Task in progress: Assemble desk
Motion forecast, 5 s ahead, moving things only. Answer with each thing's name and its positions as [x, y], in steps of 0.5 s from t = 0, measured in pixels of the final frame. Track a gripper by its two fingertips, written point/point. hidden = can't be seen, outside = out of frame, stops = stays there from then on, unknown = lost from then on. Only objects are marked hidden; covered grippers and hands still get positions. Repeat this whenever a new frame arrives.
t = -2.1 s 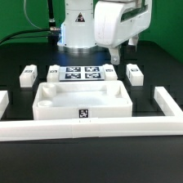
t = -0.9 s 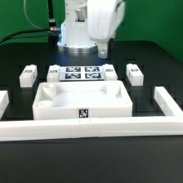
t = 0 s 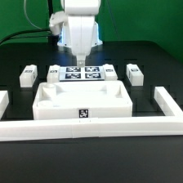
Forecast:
white square desk top: [82, 101] [82, 101] [82, 101] [82, 101] [93, 101] [110, 103] [118, 106] [119, 107] stops
gripper: [83, 63]/[82, 53] [82, 90]/[81, 78] [82, 92]/[82, 85] [82, 89]/[82, 88] [82, 89]/[82, 88] [103, 90]/[103, 89] [114, 95]/[113, 94] [115, 97]/[114, 96] [116, 101]/[113, 91] [116, 102]/[112, 90] [124, 84]/[124, 74]

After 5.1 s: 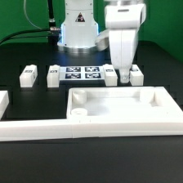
white desk leg: [135, 75] [135, 75] [135, 75] [135, 75] [135, 75] [135, 75] [135, 75] [135, 75] [136, 71] [140, 63] [145, 54]
gripper: [128, 78]/[131, 69] [135, 73]/[148, 65] [133, 68]/[158, 64] [135, 69]/[161, 66] [131, 71]/[157, 70] [130, 71]/[155, 70] [130, 73]/[154, 72] [125, 75]/[148, 74] [130, 75]/[144, 75] [131, 75]/[142, 75] [142, 46]/[154, 45]

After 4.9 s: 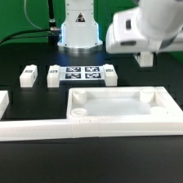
white desk leg: [143, 56] [153, 48] [163, 41] [167, 42] [161, 50] [159, 55] [155, 60] [159, 57] [157, 70] [159, 76] [161, 81]
gripper: [140, 54]/[151, 54] [150, 40]/[162, 39] [156, 31]/[171, 29] [162, 30]/[177, 27] [151, 33]/[166, 30] [152, 35]/[167, 33] [145, 42]/[160, 41] [149, 37]/[164, 36] [148, 52]/[162, 50] [153, 59]/[167, 57] [155, 66]/[169, 65]

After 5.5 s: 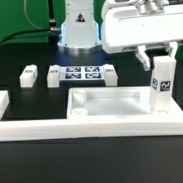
gripper: [153, 68]/[167, 67] [147, 70]/[172, 67] [144, 71]/[175, 67] [152, 66]/outside [144, 72]/[176, 67] [153, 72]/[181, 67] [156, 71]/[173, 70] [160, 70]/[173, 71] [161, 70]/[172, 73] [147, 73]/[180, 71] [146, 77]/[179, 70]

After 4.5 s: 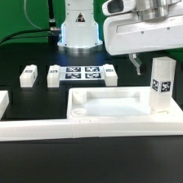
gripper: [147, 73]/[180, 71] [146, 77]/[179, 70] [153, 75]/[168, 73] [156, 74]/[170, 76] [165, 73]/[172, 77] [149, 74]/[180, 76] [146, 76]/[180, 73] [153, 75]/[175, 72] [154, 74]/[169, 74] [159, 72]/[167, 76] [152, 72]/[174, 78]

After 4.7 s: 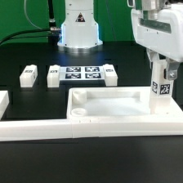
gripper: [158, 71]/[169, 77] [147, 73]/[177, 77] [144, 75]/[179, 73] [147, 75]/[173, 72] [154, 73]/[169, 74] [164, 71]/[172, 76] [166, 71]/[168, 76] [167, 66]/[172, 75] [174, 45]/outside [174, 46]/outside [157, 35]/[174, 38]

